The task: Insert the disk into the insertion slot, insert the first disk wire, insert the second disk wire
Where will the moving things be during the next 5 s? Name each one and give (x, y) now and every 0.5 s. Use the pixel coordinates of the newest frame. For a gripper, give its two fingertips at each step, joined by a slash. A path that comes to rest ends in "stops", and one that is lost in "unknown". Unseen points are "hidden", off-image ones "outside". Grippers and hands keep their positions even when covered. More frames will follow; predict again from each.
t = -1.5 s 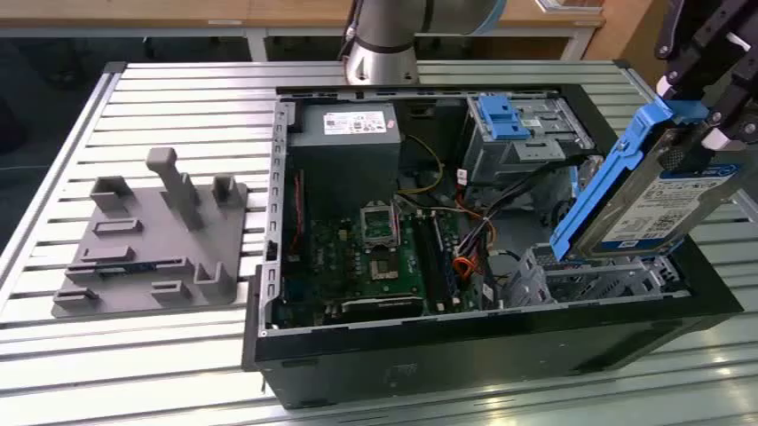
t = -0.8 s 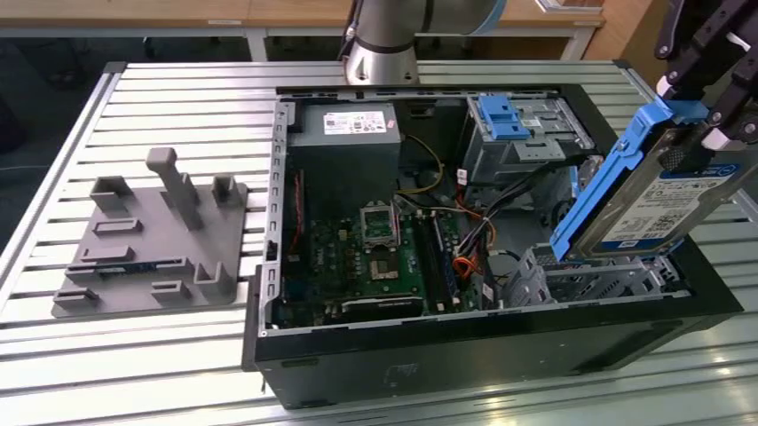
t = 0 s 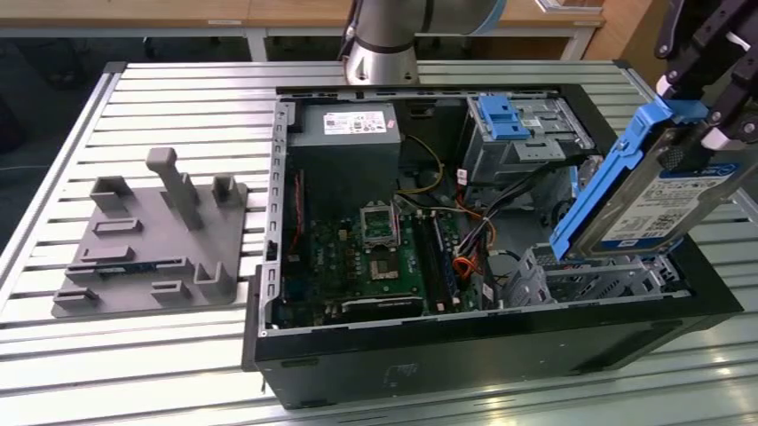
hard disk in blue caddy: (660, 185) (657, 179) (655, 174) (653, 169) (653, 169) (659, 169) (662, 170) (664, 170) (664, 170) (661, 173) (658, 176)
gripper: (650, 135)/(672, 162) (647, 130)/(669, 158) (643, 123)/(662, 151) (642, 122)/(662, 150) (643, 122)/(662, 150) (648, 122)/(668, 150) (656, 123)/(675, 151) (656, 123)/(676, 151) (655, 124)/(675, 152) (652, 127)/(672, 155) (649, 131)/(668, 159)

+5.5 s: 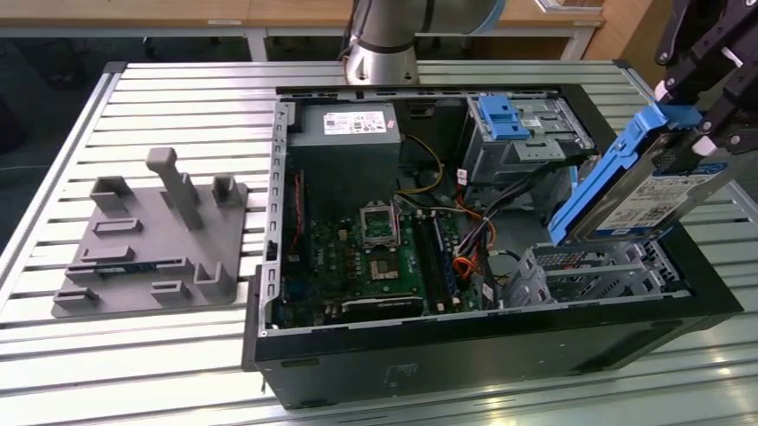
hard disk in blue caddy: (656, 180) (654, 182) (652, 185) (650, 187) (648, 190) (645, 192) (643, 194) (641, 197) (639, 199) stops
gripper: (646, 135)/(665, 162) (643, 139)/(662, 166) (641, 142)/(660, 169) (639, 145)/(658, 172) (637, 148)/(655, 175) (635, 151)/(653, 178) (633, 154)/(650, 181) (630, 157)/(648, 184) (628, 160)/(645, 187) stops

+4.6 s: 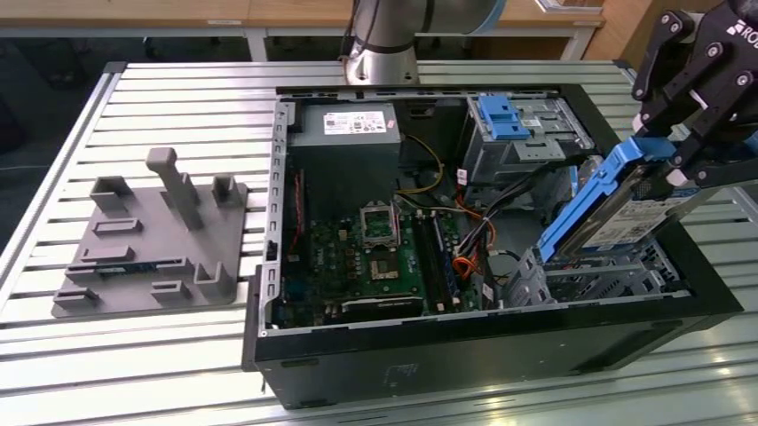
hard disk in blue caddy: (637, 201) (636, 203) (635, 204) (633, 206) (632, 208) (629, 210) (627, 213) (624, 215) (621, 218) (610, 231) (597, 247)
gripper: (626, 163)/(643, 190) (626, 165)/(643, 192) (625, 167)/(642, 194) (623, 170)/(640, 197) (621, 173)/(637, 200) (618, 176)/(634, 203) (615, 181)/(631, 208) (612, 185)/(628, 212) (608, 191)/(623, 218) (604, 198)/(619, 224) (601, 193)/(621, 230)

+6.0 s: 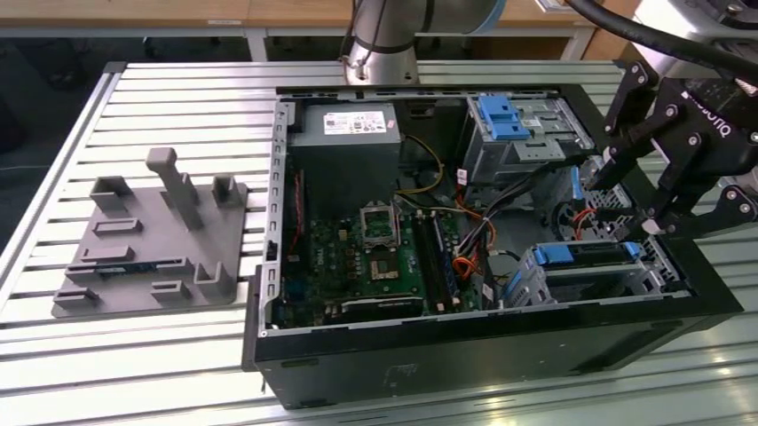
gripper: (599, 189)/(625, 234) (599, 189)/(625, 234) (599, 189)/(625, 234) (601, 194)/(628, 238) (606, 206)/(638, 249) (610, 209)/(639, 252) (606, 207)/(632, 249) (599, 195)/(624, 234) (606, 189)/(631, 226) (622, 188)/(647, 224) (621, 186)/(645, 221)

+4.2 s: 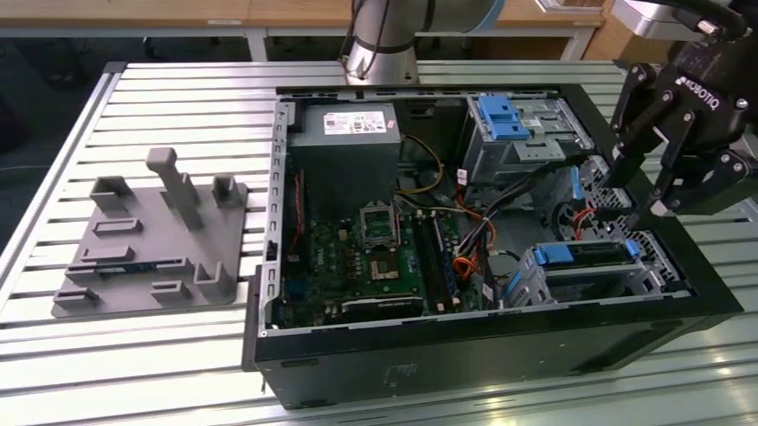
gripper: (612, 188)/(637, 225) (624, 188)/(650, 224) (616, 183)/(640, 217) (610, 176)/(632, 207) (611, 180)/(633, 211) (609, 183)/(630, 214) (609, 187)/(630, 218) (608, 192)/(630, 223) (608, 196)/(627, 223) (608, 200)/(622, 221) (605, 201)/(619, 222)

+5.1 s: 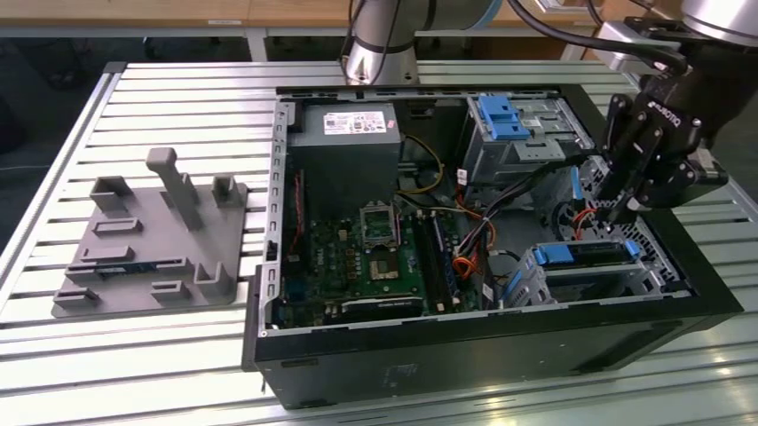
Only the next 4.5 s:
gripper: (604, 201)/(619, 222) (603, 203)/(617, 224) (605, 208)/(613, 220) (605, 210)/(612, 220) (607, 212)/(610, 217) stops

